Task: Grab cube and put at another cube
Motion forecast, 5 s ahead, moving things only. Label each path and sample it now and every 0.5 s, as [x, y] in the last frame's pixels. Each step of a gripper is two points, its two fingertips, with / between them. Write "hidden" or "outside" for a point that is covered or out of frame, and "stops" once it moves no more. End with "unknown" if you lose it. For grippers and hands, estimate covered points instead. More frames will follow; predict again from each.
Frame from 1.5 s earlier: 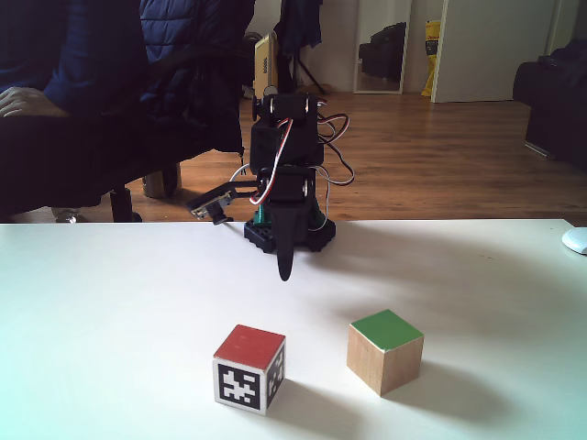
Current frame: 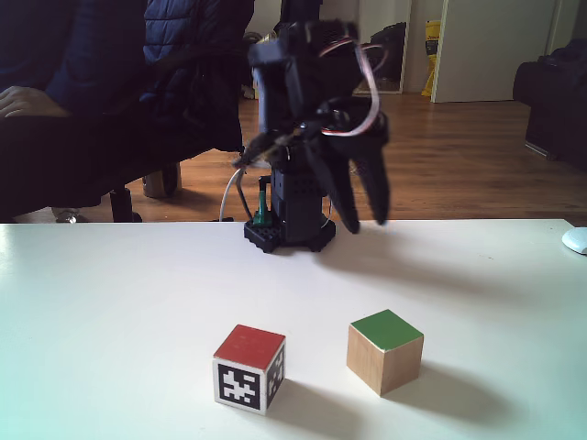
wooden cube with green top: [385, 351] [385, 351] [385, 351] [384, 350] [383, 350] [376, 337] [346, 278] [290, 255] [259, 271] [256, 297] [256, 315]
gripper: [358, 235]/[379, 228] [374, 260]/[422, 263] [363, 311]/[414, 335] [364, 332]/[411, 367] [367, 341]/[407, 373] [370, 345]/[400, 370] [366, 270]/[392, 277] [281, 257]/[286, 267] [240, 281]/[234, 299] [249, 298]/[244, 320] [265, 311]/[262, 337]

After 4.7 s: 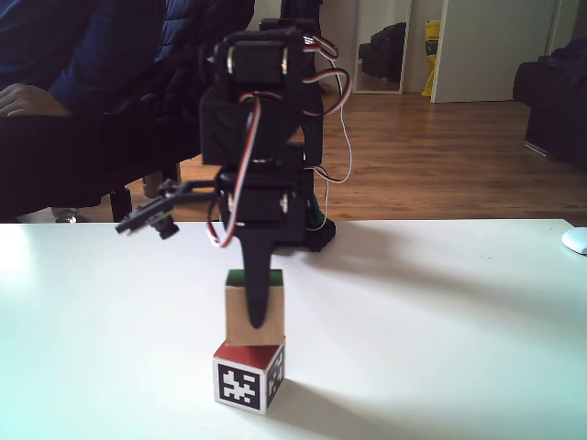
wooden cube with green top: [255, 307] [256, 320] [253, 322] [252, 317] stops
gripper: [259, 303]/[255, 326] [262, 315]/[258, 341] [258, 319]/[253, 346] [247, 316]/[239, 343] [257, 309]/[251, 337] [264, 311]/[257, 349] [262, 302]/[250, 349] [269, 248]/[261, 281] [282, 175]/[283, 151] [292, 221]/[292, 216] [299, 280]/[299, 280]

